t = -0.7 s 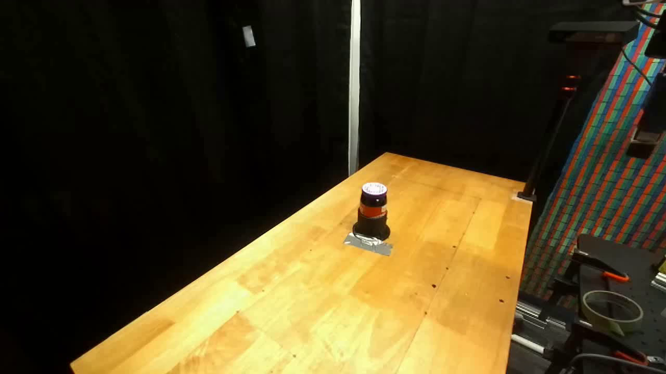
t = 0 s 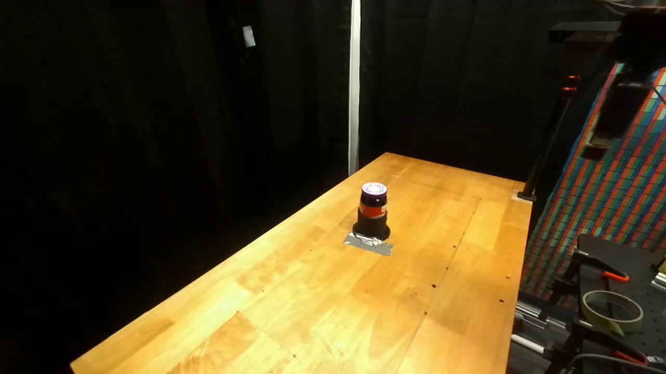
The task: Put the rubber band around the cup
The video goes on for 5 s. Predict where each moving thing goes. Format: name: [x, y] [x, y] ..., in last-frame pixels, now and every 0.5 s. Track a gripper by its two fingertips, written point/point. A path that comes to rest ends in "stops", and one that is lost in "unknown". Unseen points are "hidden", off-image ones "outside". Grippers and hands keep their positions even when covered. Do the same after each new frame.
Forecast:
thin rubber band: [595, 152] [518, 162] [440, 172] [376, 180] [371, 181] [371, 185] [369, 190] [372, 195] [380, 197] [384, 203] [377, 201]
gripper: [598, 130]/[589, 155] [473, 134]/[455, 155] [410, 162]/[390, 180] [384, 174]/[363, 191] [382, 173]/[360, 189] [381, 178]/[360, 194] [379, 182]/[358, 198] [382, 189]/[361, 205] [395, 191]/[373, 206] [405, 201]/[386, 213] [399, 204]/[393, 208]

